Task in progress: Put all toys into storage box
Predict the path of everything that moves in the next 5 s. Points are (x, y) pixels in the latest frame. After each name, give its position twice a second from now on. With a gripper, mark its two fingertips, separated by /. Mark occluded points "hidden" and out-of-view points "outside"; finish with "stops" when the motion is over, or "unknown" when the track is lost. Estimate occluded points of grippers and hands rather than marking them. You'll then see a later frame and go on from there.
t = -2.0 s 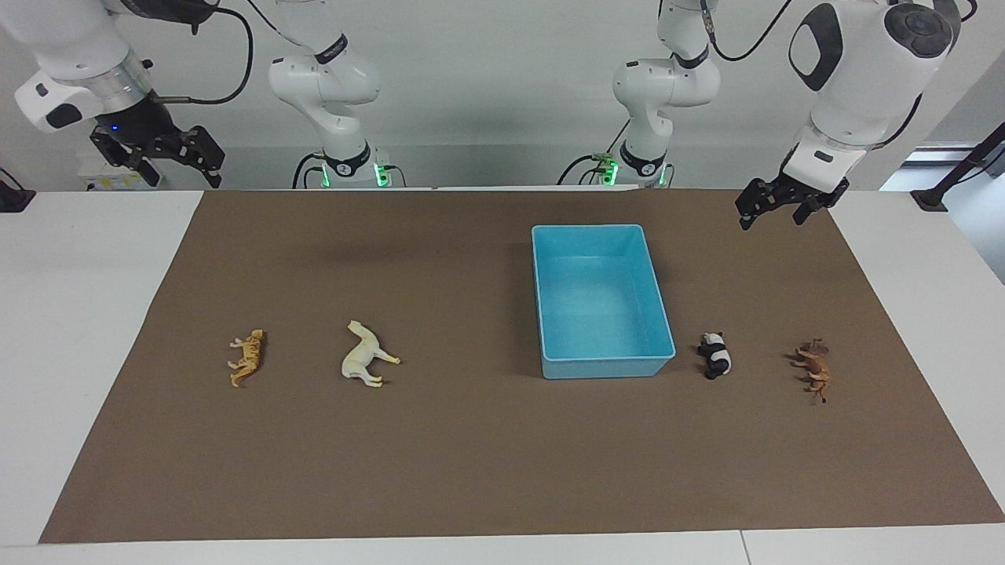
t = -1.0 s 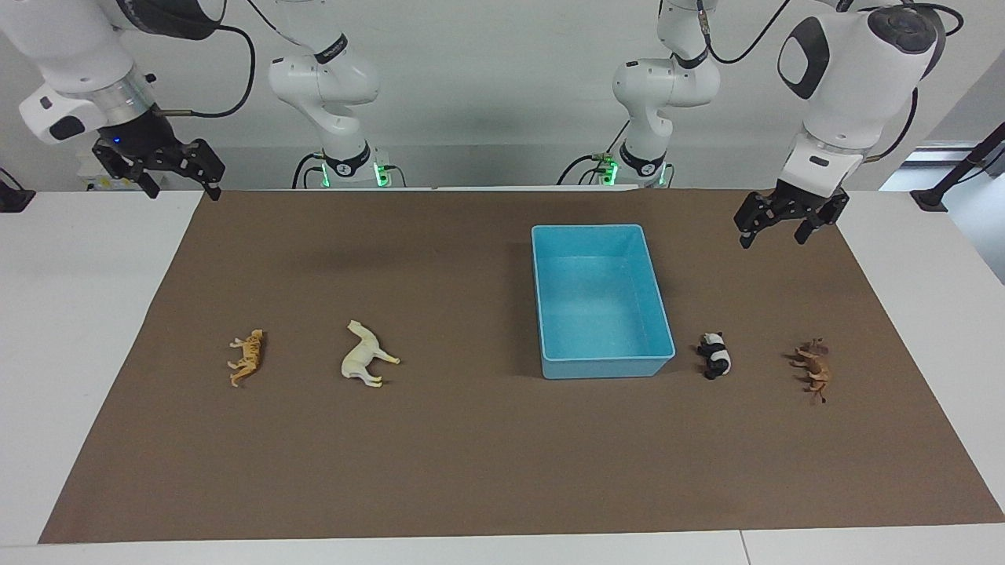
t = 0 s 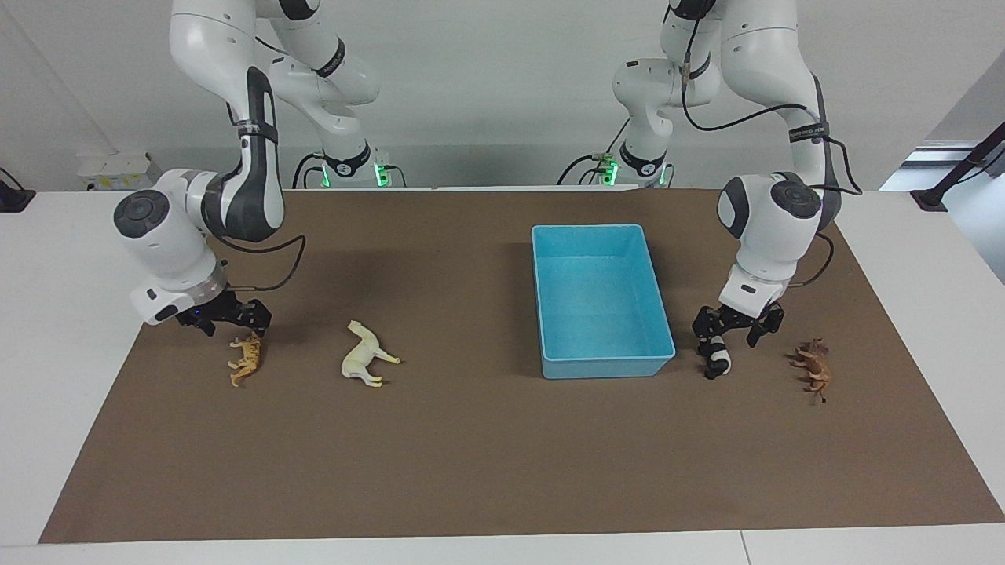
orange toy tiger: (248, 356) (246, 357) (242, 360) (229, 350) (198, 297) (209, 259) (333, 260) (516, 258) (603, 282) (614, 304) (616, 304)
toy panda: (714, 355) (715, 355) (717, 357) (739, 344) (671, 313) (576, 313) stops
robot's left gripper: (707, 348)/(751, 345) (696, 356)/(739, 353) (703, 358)/(727, 356) (728, 349)/(753, 345) (652, 302)/(678, 297) (649, 298)/(694, 287) (800, 321)/(850, 318) (820, 358)/(867, 356) (813, 365)/(859, 364) stops
robot's right gripper: (213, 334)/(260, 335) (222, 349)/(268, 350) (231, 355)/(267, 356) (238, 350)/(254, 351) (202, 281)/(221, 282) (193, 251)/(212, 252) (356, 250)/(374, 252) (550, 243)/(567, 245) (596, 263)/(618, 266) (518, 254)/(566, 268) (371, 311)/(413, 335)

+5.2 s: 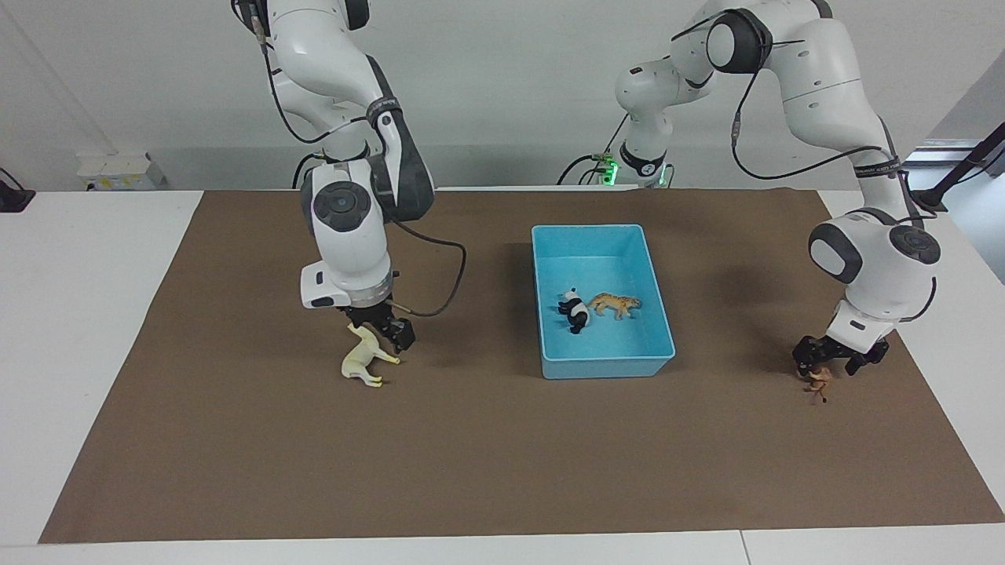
cream toy horse: (364, 355) (364, 355) (364, 356) (363, 352) (359, 335) (424, 267) (574, 235) (594, 252) (583, 273) stops
brown toy lion: (817, 370) (822, 372) (804, 355) (729, 330) (615, 334) stops
robot's left gripper: (807, 373)/(851, 371) (821, 377)/(838, 376) (822, 374)/(840, 373) (693, 305)/(710, 300) (615, 293)/(645, 283) (719, 276)/(767, 267) (766, 238)/(816, 232) (759, 224)/(809, 219) stops
robot's right gripper: (360, 327)/(398, 350) (350, 332)/(386, 353) (342, 346)/(377, 365) (349, 354)/(376, 368) (351, 332)/(367, 341) (391, 261)/(411, 269) (563, 233)/(584, 236) (588, 252)/(622, 254) (548, 249)/(596, 260) (355, 274)/(409, 285) (208, 294)/(265, 294)

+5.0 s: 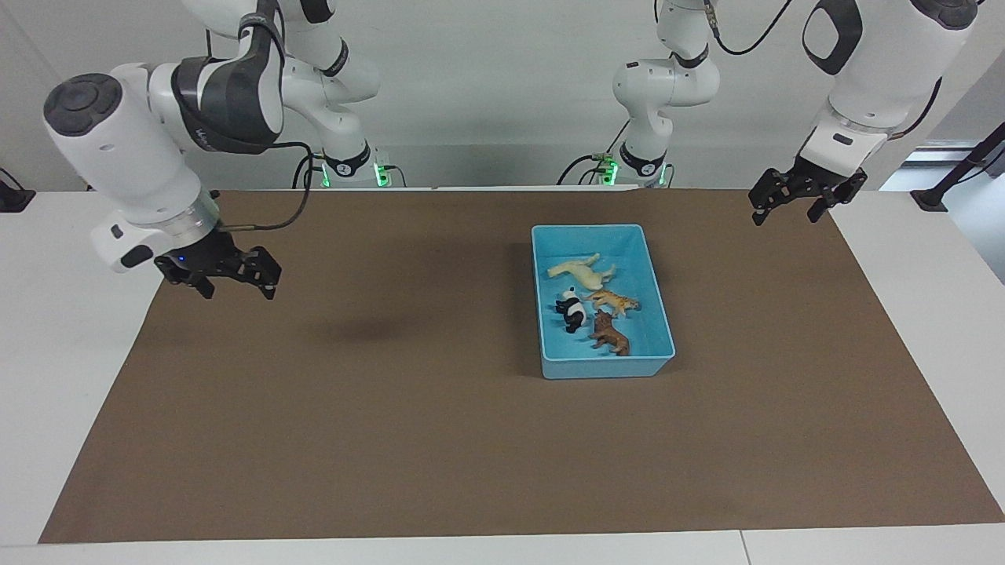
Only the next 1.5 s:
robot's right gripper: (213, 294)/(270, 295) (161, 248)/(218, 249) (170, 190)/(227, 191) (168, 192)/(225, 194)

